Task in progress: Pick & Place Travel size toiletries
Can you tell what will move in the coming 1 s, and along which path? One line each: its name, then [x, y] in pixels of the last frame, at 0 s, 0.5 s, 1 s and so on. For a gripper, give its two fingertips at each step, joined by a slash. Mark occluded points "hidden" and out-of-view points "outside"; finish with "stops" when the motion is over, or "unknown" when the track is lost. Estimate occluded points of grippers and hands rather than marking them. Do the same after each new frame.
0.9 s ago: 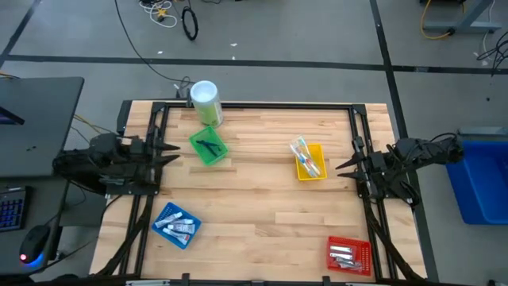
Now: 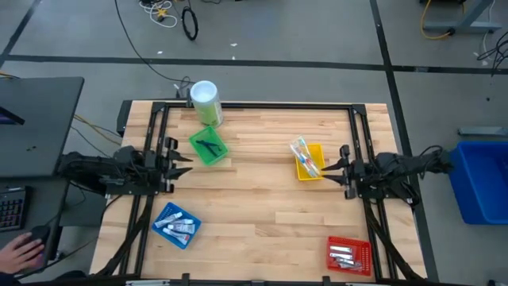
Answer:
robot's left gripper: [194, 161]/[193, 168] [199, 167]/[198, 174] [201, 174]/[199, 180]

